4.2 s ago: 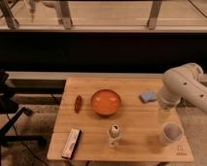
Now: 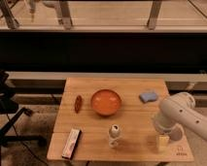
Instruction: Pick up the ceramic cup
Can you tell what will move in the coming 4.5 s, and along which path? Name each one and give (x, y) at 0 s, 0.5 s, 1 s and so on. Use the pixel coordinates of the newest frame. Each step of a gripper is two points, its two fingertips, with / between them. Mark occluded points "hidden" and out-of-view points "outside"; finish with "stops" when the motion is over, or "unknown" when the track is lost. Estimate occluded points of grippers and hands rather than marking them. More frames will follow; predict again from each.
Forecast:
white ceramic cup: (171, 134) (171, 134) (171, 134) (171, 134) (171, 134) (171, 134) (171, 134) (171, 132) (169, 130) (164, 129)
robot's right gripper: (160, 147)/(149, 119) (159, 139)/(151, 114) (161, 133)/(153, 109) (165, 130)/(157, 106) (168, 129)/(156, 106) (169, 131)/(153, 109) (171, 132)/(155, 110) (168, 128)/(158, 113) (164, 123)/(162, 120) (160, 121)/(159, 119)

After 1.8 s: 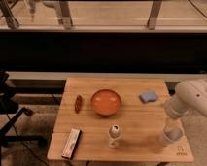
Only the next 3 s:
white ceramic cup: (171, 134) (171, 134) (171, 134) (171, 133) (170, 130) (166, 129) (163, 129)
robot's right gripper: (168, 129)/(158, 105) (169, 131)/(154, 108) (169, 131)/(153, 109) (172, 131)/(158, 111) (165, 125)/(161, 118) (164, 122)/(163, 121) (155, 119)/(154, 118)

